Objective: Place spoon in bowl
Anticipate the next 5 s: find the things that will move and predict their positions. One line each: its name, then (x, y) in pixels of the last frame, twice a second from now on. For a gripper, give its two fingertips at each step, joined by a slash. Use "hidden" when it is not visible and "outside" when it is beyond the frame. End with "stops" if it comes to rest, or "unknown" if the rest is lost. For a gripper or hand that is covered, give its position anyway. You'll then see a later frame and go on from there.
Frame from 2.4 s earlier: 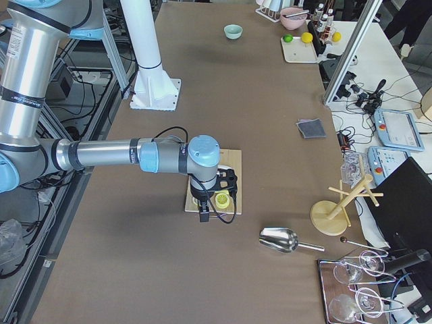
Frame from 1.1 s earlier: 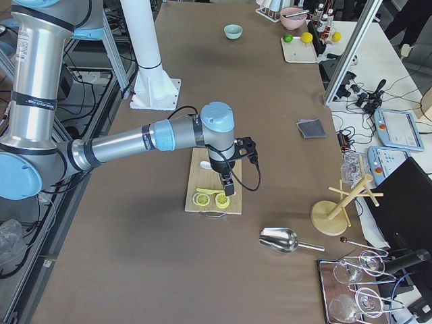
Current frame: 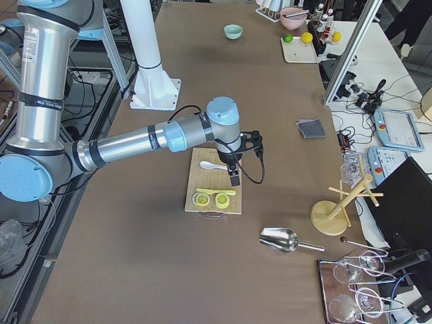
light green bowl: (233, 32) (233, 32) (233, 32) (232, 32) (232, 32) (235, 45) (239, 61) (243, 77) (237, 91) (235, 95) (235, 95)
robot's left gripper: outside/(250, 2) (246, 12)/(242, 16) (239, 21)/(235, 24) (236, 26)/(233, 29) (235, 29)/(234, 30) (242, 31)/(241, 31) (248, 46)/(248, 46) (247, 73)/(247, 73) (238, 89)/(238, 89) (237, 83)/(236, 86) (251, 45)/(249, 49)
robot's right gripper: (232, 164)/(236, 185) (229, 161)/(231, 181) (228, 160)/(230, 179) (228, 160)/(230, 179) (228, 160)/(230, 180) (228, 160)/(229, 180) (228, 160)/(229, 180) (228, 161)/(230, 181) (228, 162)/(230, 182) (229, 161)/(230, 181) (230, 155)/(229, 174)

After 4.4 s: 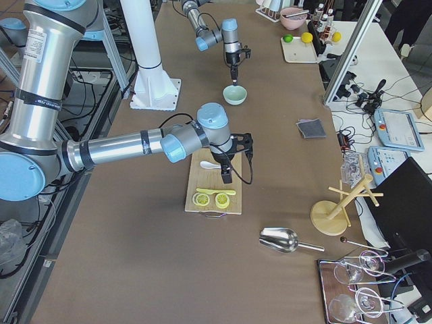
white spoon: (215, 166) (215, 166) (215, 166) (215, 166) (214, 167) (214, 167) (220, 151) (226, 130) (231, 108) (235, 89) (238, 93)
robot's left gripper: (236, 86)/(236, 88) (249, 51)/(248, 55) (256, 15)/(253, 19) (256, 9)/(252, 13) stops
robot's right gripper: (229, 161)/(230, 181) (230, 156)/(229, 175) (227, 154)/(224, 171) (222, 161)/(219, 176) (219, 164)/(216, 175) (218, 168)/(218, 170) (222, 155)/(222, 157) (232, 121)/(232, 122) (237, 94)/(236, 95) (238, 90)/(237, 91) (244, 83)/(239, 93)

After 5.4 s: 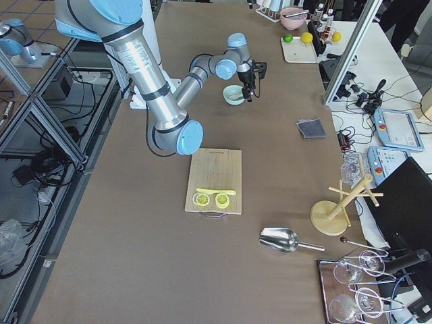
robot's left gripper: (255, 6)/(251, 11) outside outside outside outside stops
robot's right gripper: (253, 90)/(250, 102) (260, 118)/(262, 132) (250, 159)/(256, 177) (220, 201)/(224, 224) (212, 207)/(215, 230) (212, 201)/(213, 225) (212, 199)/(213, 222) stops

